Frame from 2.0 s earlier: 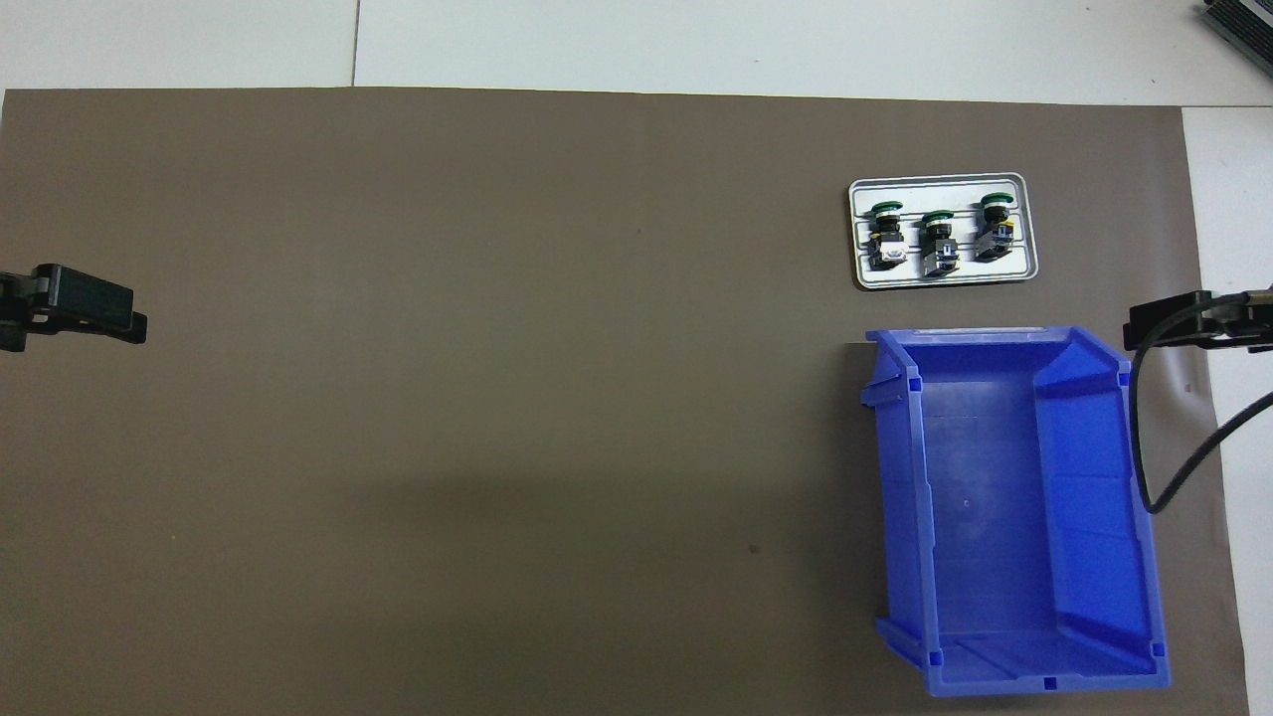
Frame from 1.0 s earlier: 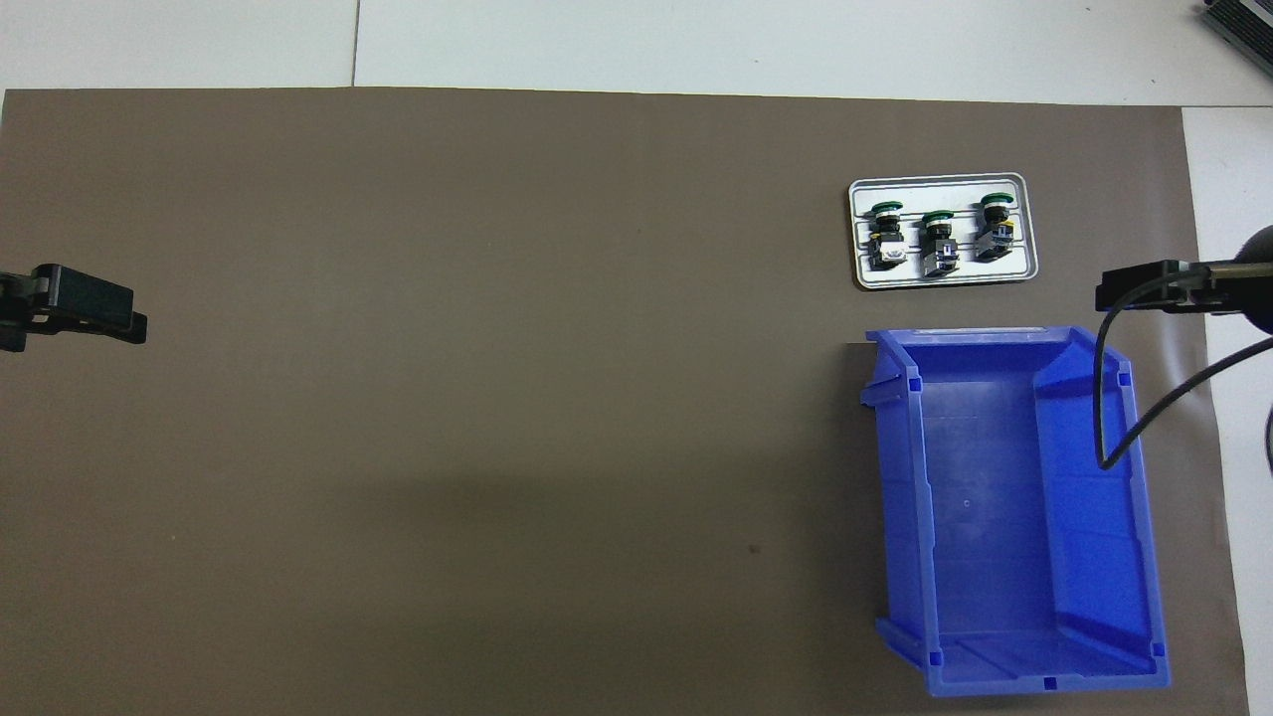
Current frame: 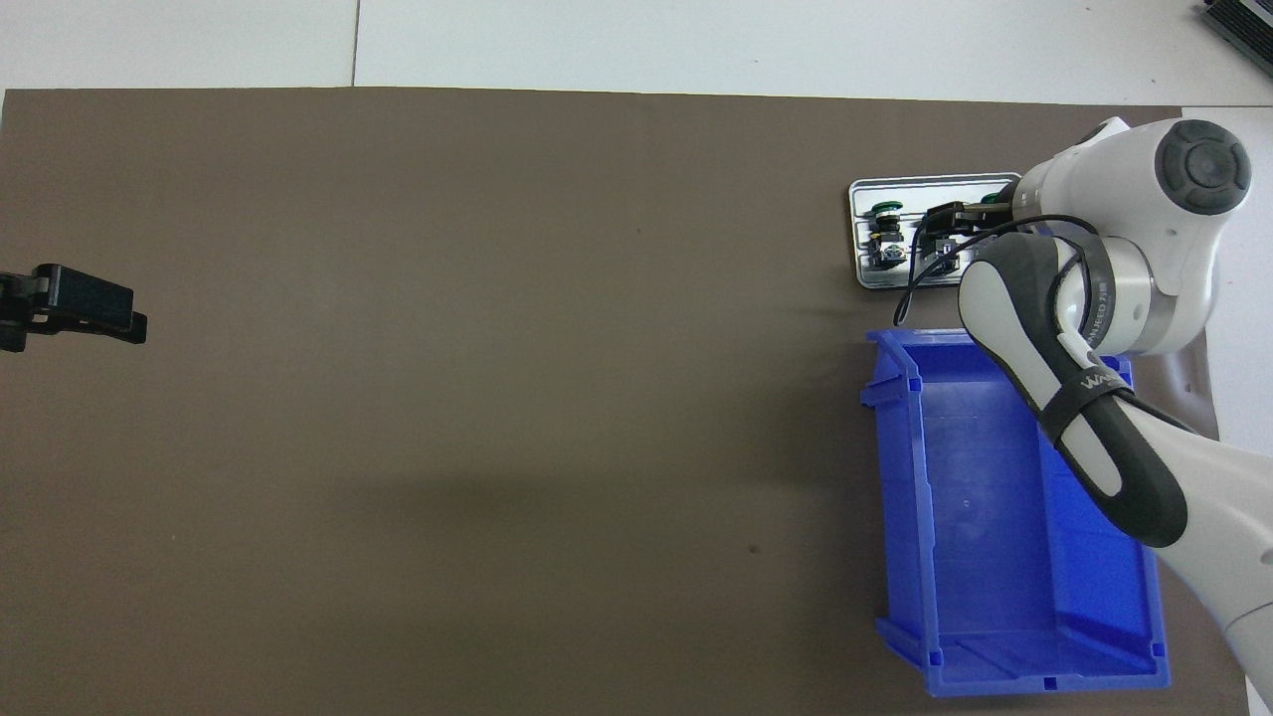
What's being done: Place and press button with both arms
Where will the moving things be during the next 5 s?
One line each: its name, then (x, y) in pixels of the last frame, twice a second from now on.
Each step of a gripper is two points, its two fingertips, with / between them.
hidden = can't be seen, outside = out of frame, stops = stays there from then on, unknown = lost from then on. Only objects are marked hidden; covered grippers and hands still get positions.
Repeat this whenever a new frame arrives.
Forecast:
green push button: (939, 243) (939, 243) (939, 243) hidden hidden hidden hidden hidden hidden hidden (557, 385)
robot's right gripper: (1009, 230)/(937, 227) (988, 244)/(928, 243) (969, 250)/(925, 250) (966, 231)/(942, 231) (939, 192)/(913, 182) (869, 208)/(844, 193) (869, 208)/(844, 193) (829, 220)/(807, 202) (821, 224)/(800, 202) (607, 326)/(601, 297) (545, 410)/(543, 385)

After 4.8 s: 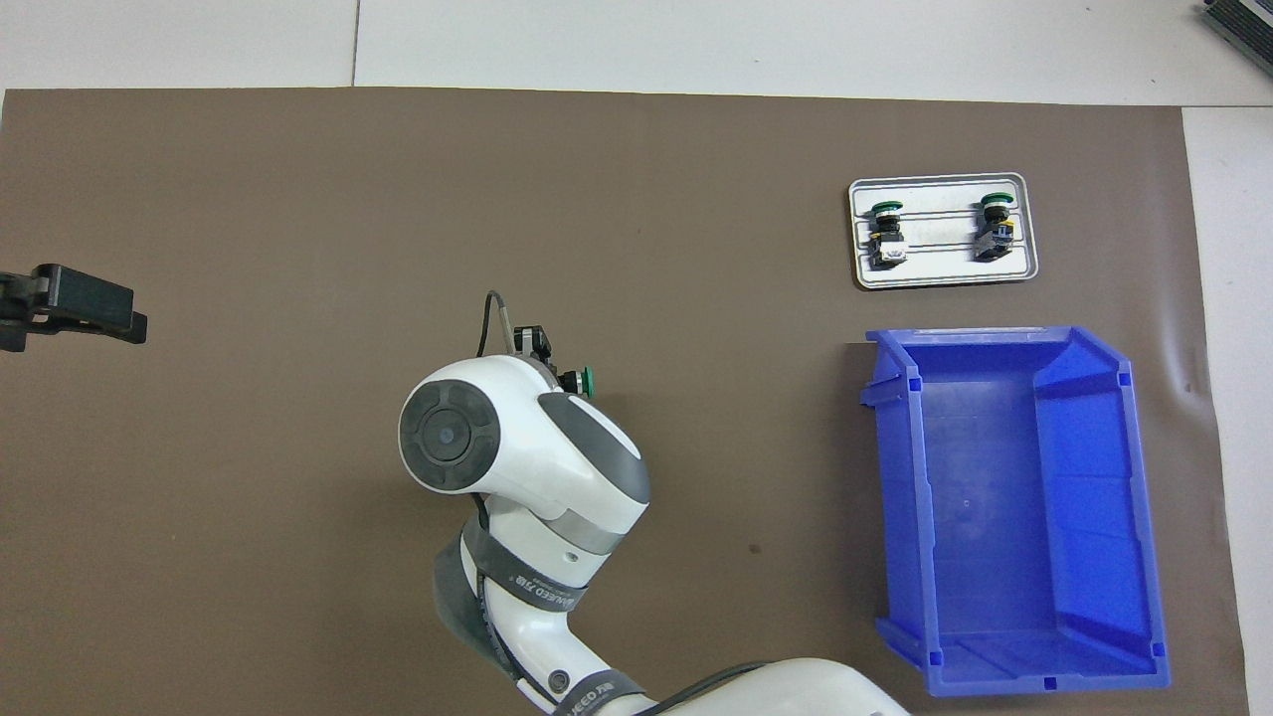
robot's left gripper: (130, 328)/(15, 337) (130, 328)/(15, 337) (130, 330)/(15, 339) (137, 314)/(27, 323) (204, 310)/(104, 284) (326, 341)/(258, 273) (445, 383)/(412, 300) (529, 396)/(508, 318) (567, 413)/(552, 342) (584, 427)/(573, 361) (584, 417)/(577, 375)
robot's right gripper: (553, 394)/(551, 368) (552, 408)/(550, 384) (558, 413)/(547, 358) (669, 314)/(639, 232) (890, 277)/(824, 204) (1164, 280)/(1060, 248) outside/(1172, 281) (1268, 331)/(1154, 310) outside/(1157, 308) (1259, 336)/(1142, 322) (1242, 360)/(1126, 348)

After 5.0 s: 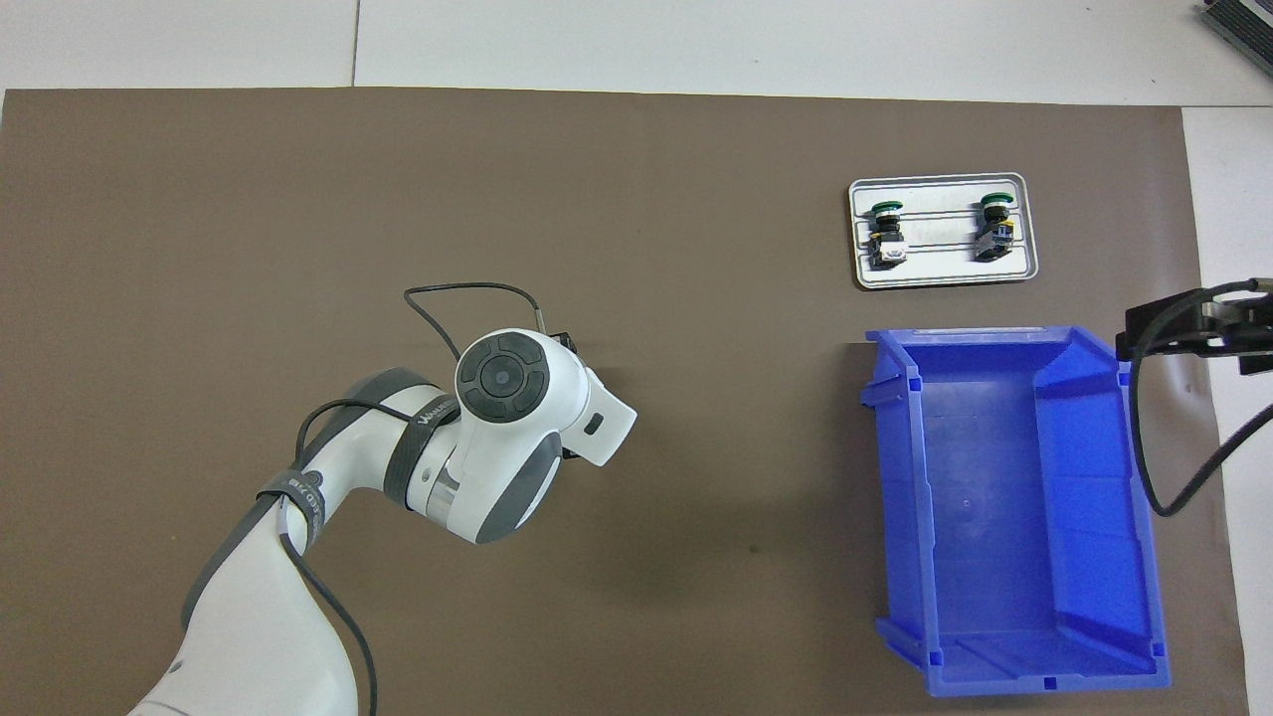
green push button: hidden hidden hidden (479, 354) (495, 374) (516, 389) (540, 400) (551, 409) (544, 412) stops
robot's left gripper: (584, 416)/(577, 375) (579, 398)/(574, 368) (534, 370)/(525, 339) (494, 365)/(482, 338) (511, 381)/(499, 355) (535, 396)/(521, 369) (560, 396)/(547, 369) (573, 421)/(561, 393) (561, 416)/(546, 382) (545, 410)/(530, 377) (542, 423)/(515, 369)

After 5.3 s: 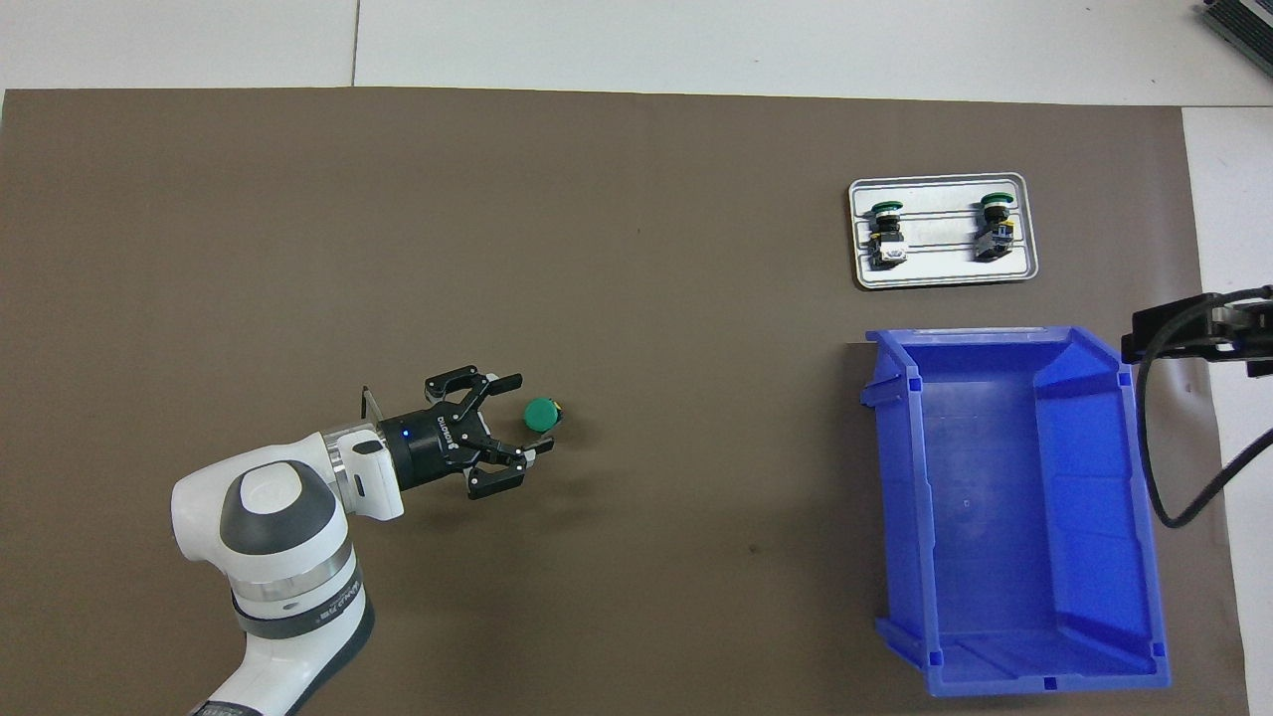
robot's left gripper: (547, 434)/(517, 377) (502, 432)/(474, 378) (476, 406)/(436, 358) (465, 383)/(416, 347) (514, 374)/(453, 354) (524, 392)/(523, 392) (538, 402)/(537, 402) (540, 406)/(540, 406) (516, 399)/(501, 394) (394, 348)/(309, 331) (191, 304)/(87, 282)

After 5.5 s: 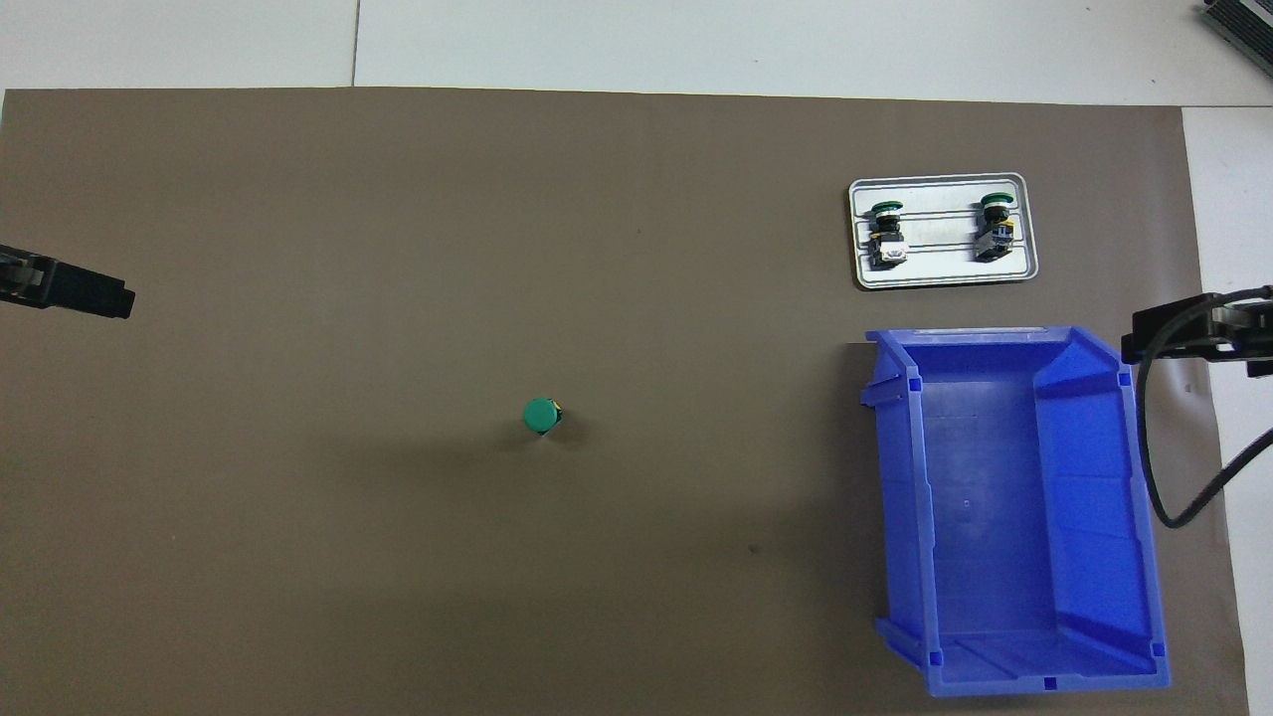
robot's left gripper: (116, 301)/(4, 280) (122, 312)/(10, 289) (119, 331)/(9, 309) stops
robot's right gripper: (1250, 363)/(1132, 350) (1269, 367)/(1150, 352) (1122, 350)/(1011, 345) (821, 385)/(725, 376) (615, 421)/(530, 410) (567, 405)/(493, 404) (576, 408)/(504, 408) (555, 414)/(521, 414) (576, 366)/(544, 365) (801, 285)/(762, 285) (1004, 311)/(971, 316)

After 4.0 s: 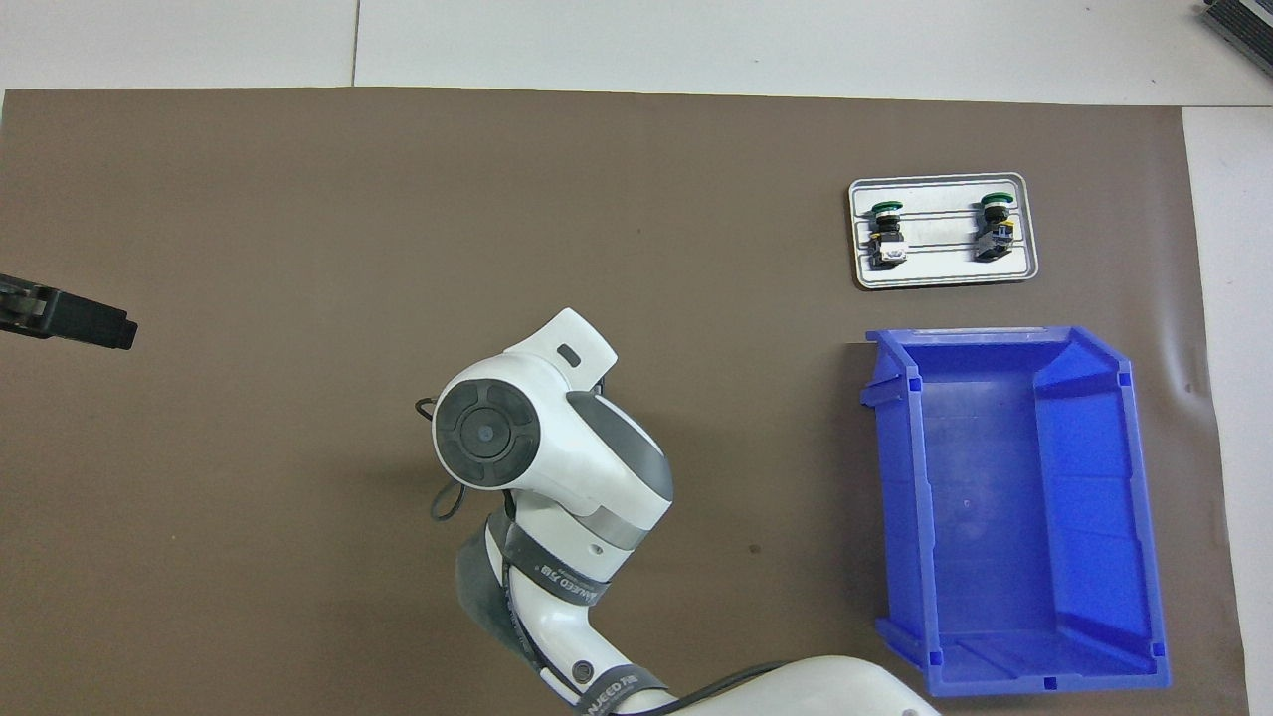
green push button: hidden hidden hidden (991, 376) (988, 395) (990, 409) stops
robot's right gripper: (566, 374)/(535, 374) (779, 289)/(741, 288) (1001, 305)/(966, 309) (1004, 394)/(976, 398) (999, 410)/(962, 416) (1030, 382)/(954, 389) (1136, 341)/(1044, 341) outside/(1184, 348) outside/(1180, 359) outside/(1168, 352) outside/(1154, 353)

